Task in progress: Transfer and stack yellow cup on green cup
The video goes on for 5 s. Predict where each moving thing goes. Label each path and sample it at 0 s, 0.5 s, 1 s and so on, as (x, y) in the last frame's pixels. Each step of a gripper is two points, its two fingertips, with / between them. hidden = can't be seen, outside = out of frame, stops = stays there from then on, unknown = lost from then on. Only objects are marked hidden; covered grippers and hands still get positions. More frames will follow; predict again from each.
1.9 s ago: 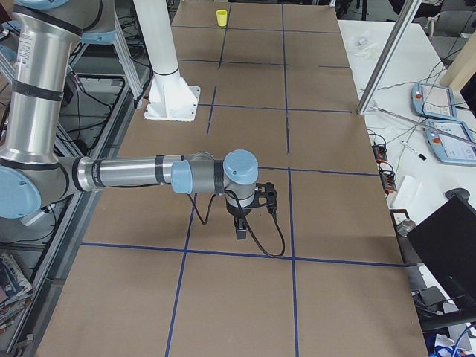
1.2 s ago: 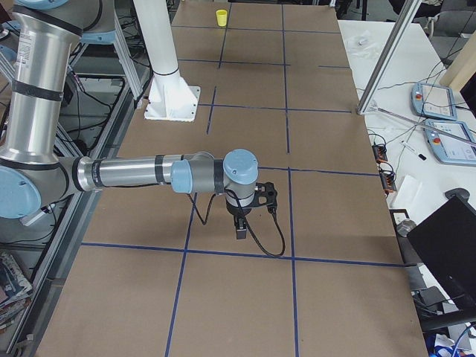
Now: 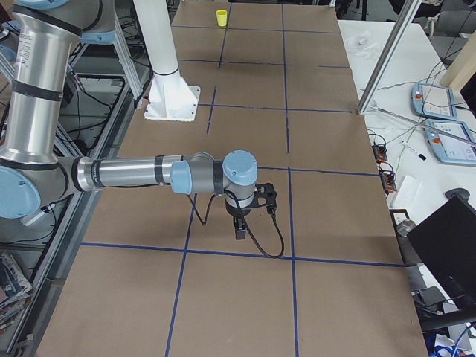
robot's left gripper: outside/(259, 1) (252, 2)/(255, 10) outside/(255, 8) (247, 2)/(255, 9) (244, 1)/(254, 7) (237, 8)/(248, 12) (221, 16)/(233, 18) (216, 21)/(228, 20) stops

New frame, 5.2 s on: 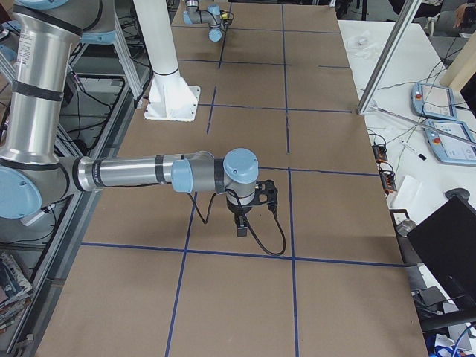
yellow cup: (222, 18) (222, 18) (222, 16) (222, 12) (222, 8) hidden hidden hidden hidden hidden (319, 9)
robot's left gripper: (214, 19)/(226, 19) (214, 18)/(226, 18) (214, 18)/(226, 18) (216, 15)/(225, 16) (218, 7)/(227, 8) (229, 2)/(237, 4) outside outside outside outside (322, 7)/(323, 11)
robot's right gripper: (238, 207)/(241, 232) (238, 206)/(241, 231) (239, 205)/(241, 230) (239, 204)/(242, 229) (238, 205)/(241, 230) (237, 206)/(240, 231) (237, 206)/(239, 230) (236, 203)/(239, 228) (236, 203)/(238, 228) (236, 203)/(239, 228) (247, 192)/(252, 216)

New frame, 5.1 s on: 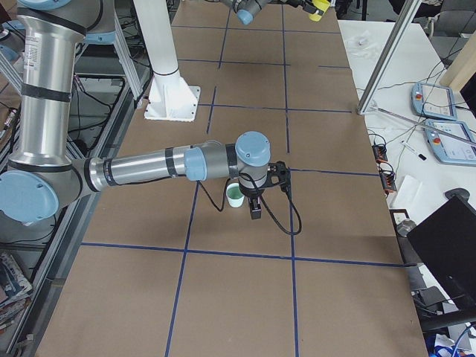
yellow cup: (319, 9) (307, 32) (302, 45) (297, 57) (293, 66) stops
robot's left gripper: (320, 10)/(321, 14) (311, 32)/(311, 37) (304, 48)/(305, 55) (300, 59)/(300, 67) (296, 65)/(297, 72) stops
robot's right gripper: (250, 190)/(254, 214) (275, 158)/(279, 181) (286, 117)/(290, 137) (289, 81)/(291, 98) (298, 61)/(300, 76) (289, 57)/(291, 70) (291, 56)/(293, 68) (293, 60)/(295, 71) (292, 63)/(293, 74) (293, 67)/(294, 74) (293, 67)/(294, 73)

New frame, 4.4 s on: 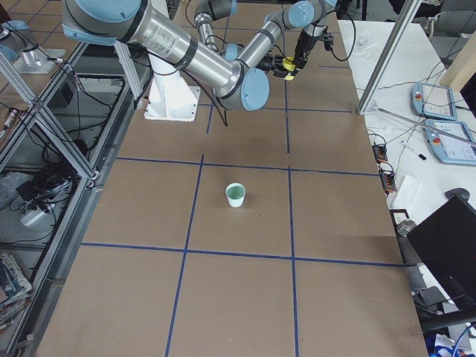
yellow cup: (290, 68) (290, 68) (290, 68) (291, 68) (291, 67) (292, 66) (297, 63) (303, 60) (294, 78) (274, 110) (254, 143)
robot's left gripper: (294, 66)/(295, 74) (294, 66)/(295, 74) (294, 67)/(294, 74) (294, 67)/(294, 74) (294, 67)/(294, 74) (292, 65)/(292, 76) (291, 66)/(292, 77) (292, 62)/(292, 73) (293, 52)/(292, 63) (294, 53)/(291, 63) (293, 59)/(291, 68)
robot's right gripper: (293, 66)/(294, 74) (293, 67)/(294, 74) (293, 68)/(294, 73) (293, 68)/(294, 73) (293, 70)/(293, 70) (292, 67)/(292, 67) (302, 46)/(302, 47) (310, 50)/(310, 50) (296, 78)/(296, 79) (274, 110)/(274, 111) (254, 148)/(254, 148)

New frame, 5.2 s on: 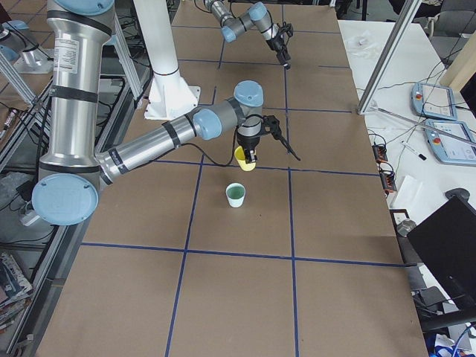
yellow cup: (245, 158) (242, 170) (238, 182) (236, 188) (235, 192) hidden hidden hidden hidden (235, 193) (235, 193)
robot's left gripper: (288, 60)/(287, 69) (281, 58)/(281, 66) (280, 57)/(281, 65) (279, 57)/(281, 65) (279, 57)/(280, 65) (279, 56)/(280, 65) (281, 42)/(278, 53) (279, 16)/(274, 24) (264, 1)/(262, 7) outside/(251, 1) outside
robot's right gripper: (248, 162)/(248, 163) (244, 182)/(244, 182) (241, 188)/(241, 189) (238, 189)/(238, 189) (236, 190)/(237, 193) (234, 184)/(240, 203) (226, 199)/(232, 221) (222, 208)/(224, 233) (219, 212)/(220, 237) stops

